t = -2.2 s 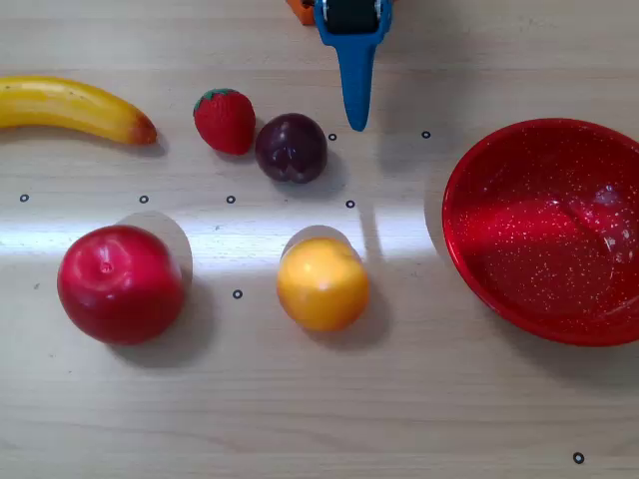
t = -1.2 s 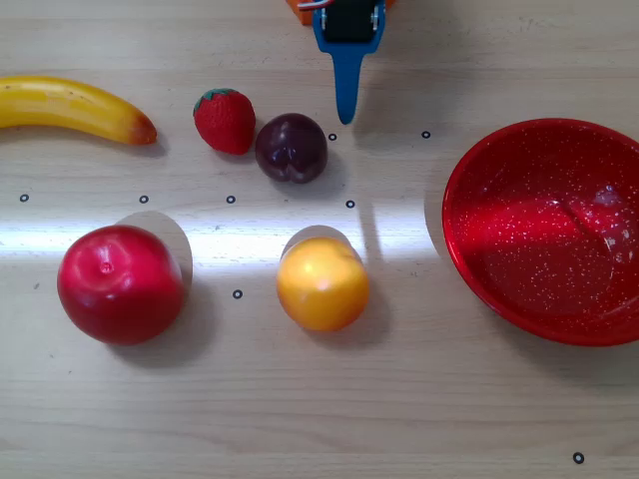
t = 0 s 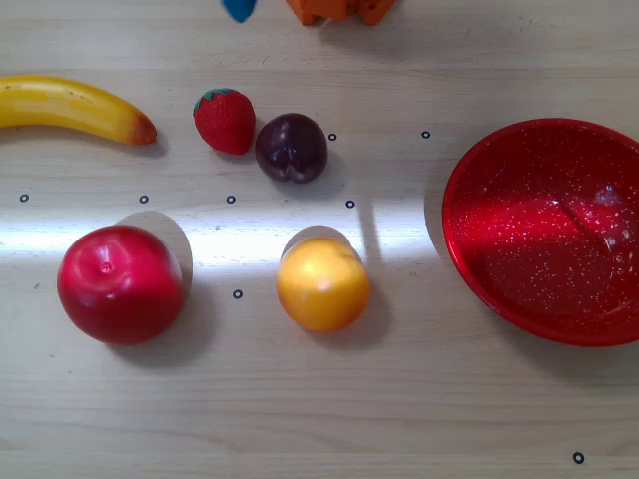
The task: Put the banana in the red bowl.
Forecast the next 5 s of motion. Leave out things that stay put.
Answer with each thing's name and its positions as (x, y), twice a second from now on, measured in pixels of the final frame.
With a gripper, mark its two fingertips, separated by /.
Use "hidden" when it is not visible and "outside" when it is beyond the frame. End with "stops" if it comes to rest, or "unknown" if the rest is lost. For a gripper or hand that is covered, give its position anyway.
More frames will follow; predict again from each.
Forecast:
yellow banana: (52, 105) (52, 105) (52, 105) (52, 105) (52, 105) (52, 105) (52, 105) (52, 105) (42, 88) (30, 67) (23, 45)
blue robot gripper: (243, 16)/(240, 21) (156, 23)/(149, 46) (69, 30)/(58, 72) (43, 38)/(11, 34) (38, 53)/(2, 38) (51, 69)/(0, 127) (58, 79)/(11, 157) (59, 81)/(32, 151) (41, 63)/(26, 127) (18, 40)/(11, 100) (6, 18)/(0, 75)

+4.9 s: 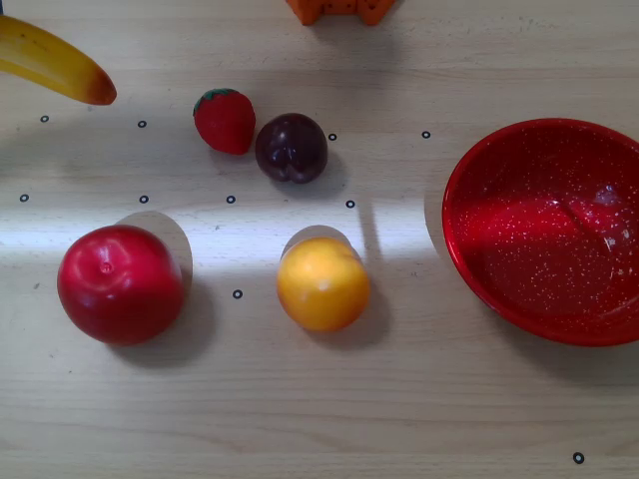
yellow banana: (20, 50) (35, 26) (165, 37) (390, 46) (518, 76) (589, 138) (565, 158) (589, 184) stops
blue robot gripper: (0, 22)/(0, 78) (28, 0)/(1, 62) (175, 16)/(174, 83) (379, 26)/(404, 93) (480, 65)/(540, 121) (546, 132)/(618, 176) (528, 156)/(591, 193) (552, 171)/(586, 181) (463, 134)/(483, 143) (374, 98)/(380, 106) (330, 98)/(330, 105)

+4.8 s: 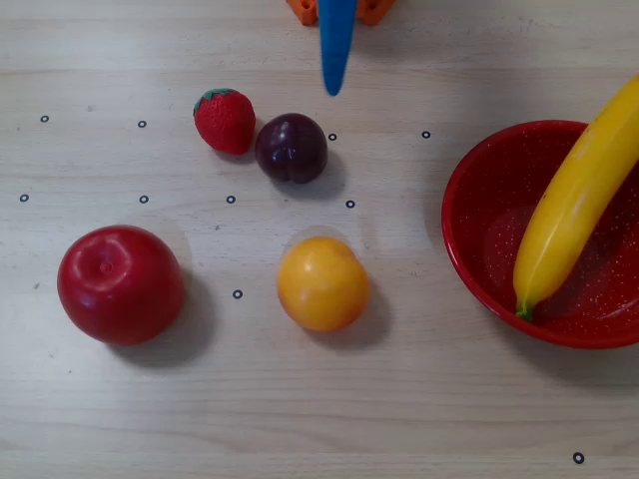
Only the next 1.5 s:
blue robot gripper: (332, 88)/(332, 95) (327, 113)/(327, 120) (326, 127)/(326, 134) (328, 125)/(328, 132)

